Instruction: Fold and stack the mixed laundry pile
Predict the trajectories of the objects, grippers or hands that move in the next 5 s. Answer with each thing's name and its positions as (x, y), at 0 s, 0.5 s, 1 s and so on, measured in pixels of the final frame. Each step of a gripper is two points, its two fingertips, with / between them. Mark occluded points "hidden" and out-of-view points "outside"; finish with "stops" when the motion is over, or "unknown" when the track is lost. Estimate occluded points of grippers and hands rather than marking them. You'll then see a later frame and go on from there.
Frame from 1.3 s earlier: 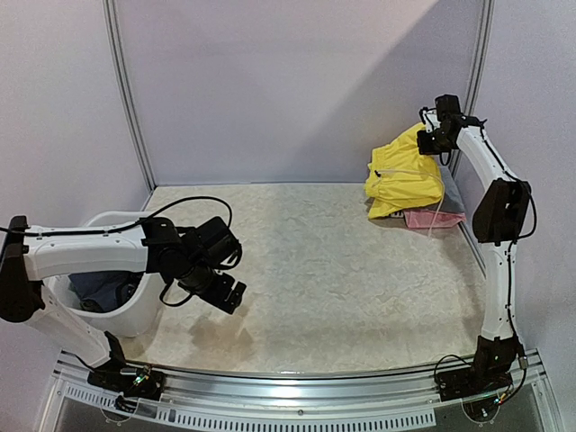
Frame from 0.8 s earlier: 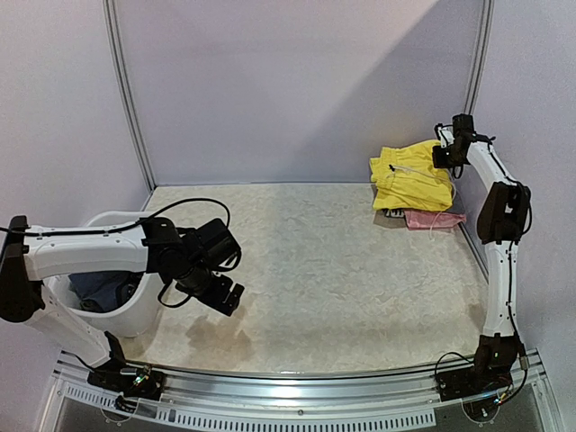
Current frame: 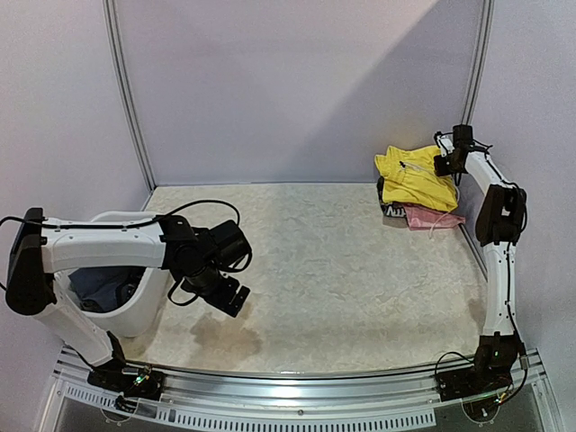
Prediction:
robot's left gripper: (207, 292)/(241, 309) (206, 292)/(240, 310) (206, 293)/(240, 310) (203, 295)/(237, 312) (197, 293)/(231, 308) (186, 292)/(222, 303) (181, 297)/(218, 306) (188, 284)/(225, 297) (181, 265)/(218, 281) (171, 243)/(210, 259) (165, 218)/(204, 229)
robot's right gripper: (440, 166)/(441, 166) (445, 165)/(446, 165) (446, 163)/(447, 163) (444, 153)/(466, 150) (442, 125)/(466, 129) (438, 138)/(455, 146) (443, 149)/(456, 160) (441, 152)/(454, 163) (438, 118)/(456, 128) (417, 113)/(438, 122) (384, 124)/(411, 132)

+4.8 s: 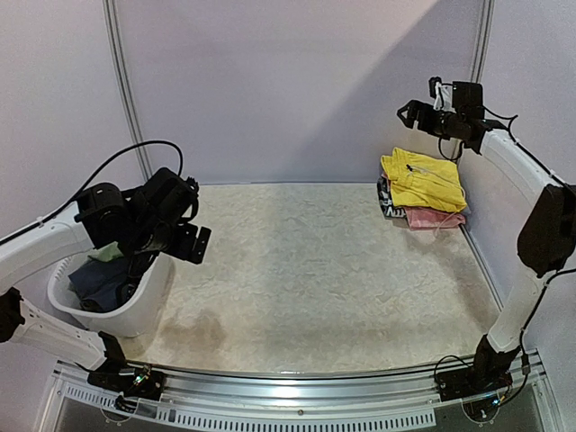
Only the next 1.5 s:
robot's left gripper: (167, 230)/(206, 244) (164, 216)/(203, 226) (143, 230)/(181, 237) (139, 238)/(177, 244)
robot's right gripper: (398, 113)/(423, 122) (378, 147)/(407, 152) (419, 200)/(447, 210) (434, 221)/(461, 239)

